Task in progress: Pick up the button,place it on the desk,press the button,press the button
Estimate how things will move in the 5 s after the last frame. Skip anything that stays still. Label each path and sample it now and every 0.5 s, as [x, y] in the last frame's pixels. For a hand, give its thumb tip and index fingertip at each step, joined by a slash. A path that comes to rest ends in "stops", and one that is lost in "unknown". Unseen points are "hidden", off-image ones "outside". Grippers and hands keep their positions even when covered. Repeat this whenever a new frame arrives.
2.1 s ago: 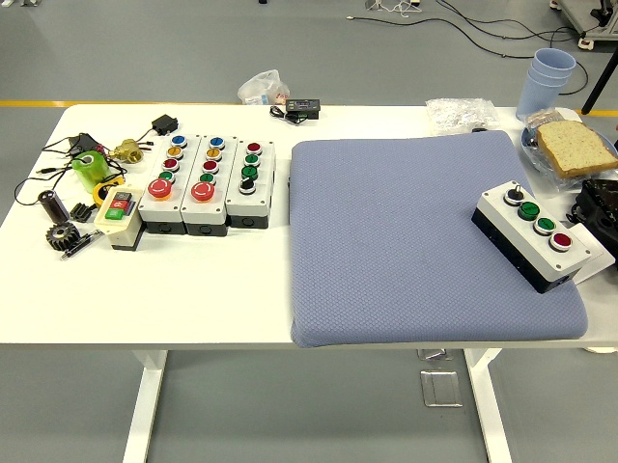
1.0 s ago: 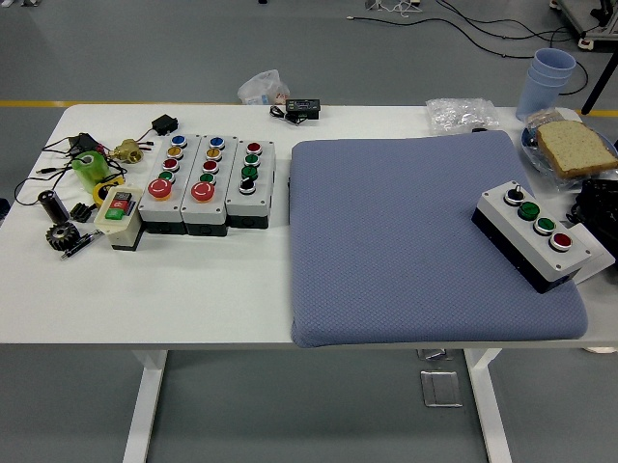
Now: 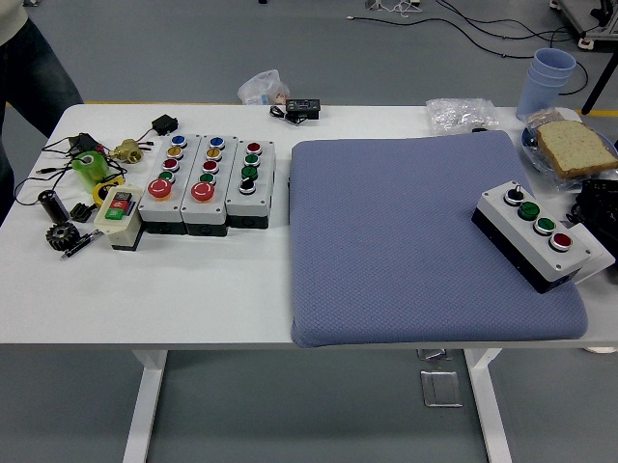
grey four-button control box: [531, 235] [531, 235] [531, 235] [531, 235] [531, 235] [531, 235] [531, 235] [534, 238] [534, 227] [493, 215] [438, 228]
five-fingered robot hand: outside outside [572, 214]/[616, 174] [538, 216]/[585, 167] [498, 223]/[547, 168] [487, 229]/[533, 179] [490, 235]/[528, 190] [497, 239]/[536, 197] [500, 230]/[537, 184] [464, 229]/[485, 175] [412, 253]/[409, 191]

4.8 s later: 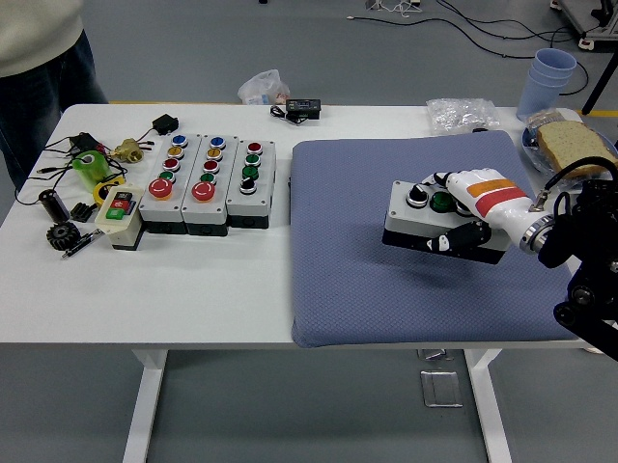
grey four-button control box: [448, 221] [423, 238] [407, 250] [405, 253] [404, 249] [406, 246] [402, 250] stops
five-fingered robot hand: [421, 245]/[421, 183] [397, 265]/[391, 204] [384, 278]/[374, 217] [382, 280]/[373, 221] [382, 276]/[373, 217] [386, 276]/[367, 213] [379, 279]/[350, 208] [358, 274]/[323, 200] [370, 226]/[359, 136] [417, 171]/[425, 104] [439, 176]/[446, 136]

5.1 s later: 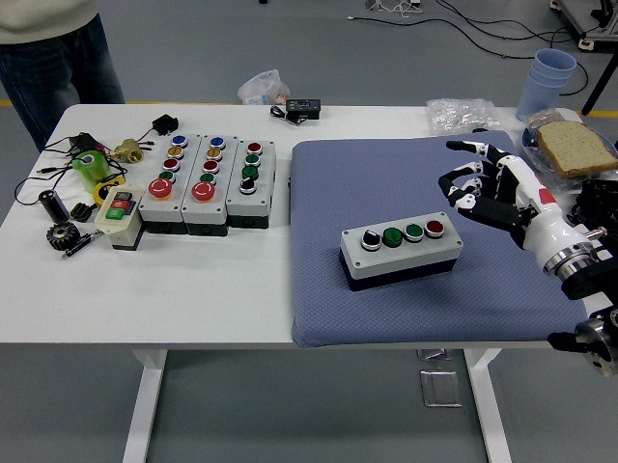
five-fingered robot hand: [441, 180]/[447, 145] [444, 224]/[440, 195] [458, 227]/[443, 205] [454, 223]/[436, 206] [457, 219]/[440, 202] [453, 227]/[436, 211] [451, 229]/[434, 214] [452, 235]/[435, 221] [452, 237]/[435, 222] stops

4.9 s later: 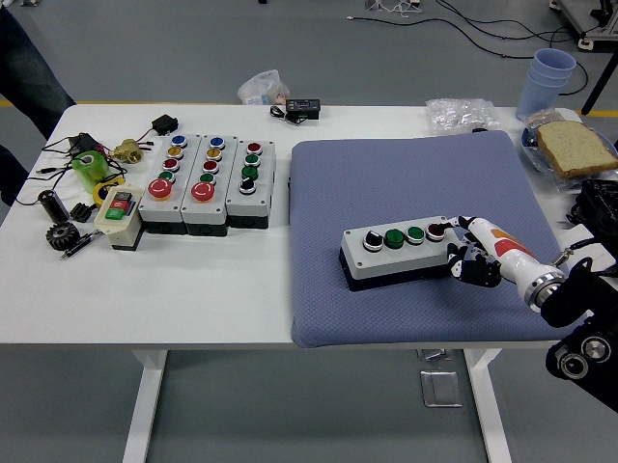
five-fingered robot hand: [451, 245]/[435, 228] [445, 233]/[427, 218] [433, 240]/[413, 225] [433, 245]/[415, 229] [441, 227]/[423, 207] [445, 195]/[448, 153] [507, 188]/[507, 137] [576, 198]/[551, 165] [607, 204]/[574, 180] [613, 191]/[585, 161] [609, 188]/[579, 156]

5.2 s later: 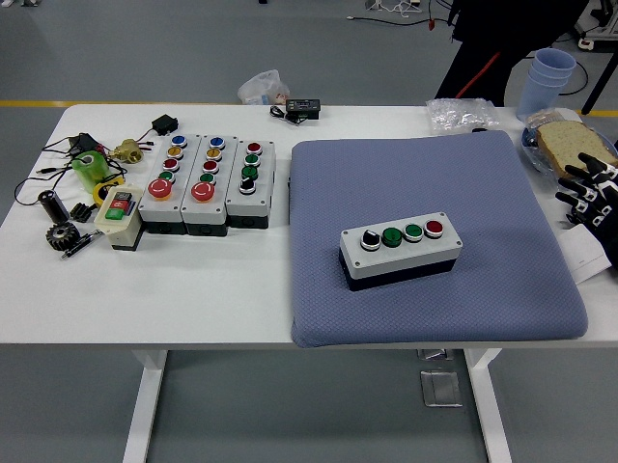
five-fingered robot hand: [608, 188]/[579, 155] [616, 185]/[590, 147] [616, 178]/[597, 140] [616, 173]/[603, 133] [616, 171]/[604, 131] [616, 171]/[602, 131] [616, 172]/[598, 134] [616, 178]/[590, 139] [610, 186]/[579, 151] [610, 191]/[579, 157] [612, 192]/[581, 159]

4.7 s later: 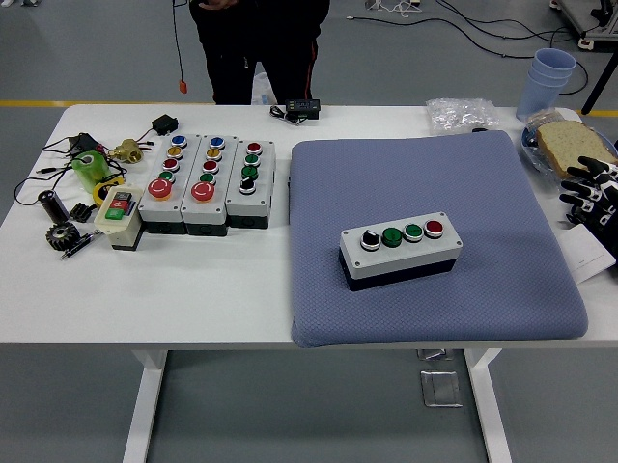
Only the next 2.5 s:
five-fingered robot hand: [609, 192]/[578, 159] [613, 192]/[583, 158] [614, 184]/[585, 150] [616, 182]/[587, 146] [616, 179]/[588, 142] [616, 176]/[589, 138]

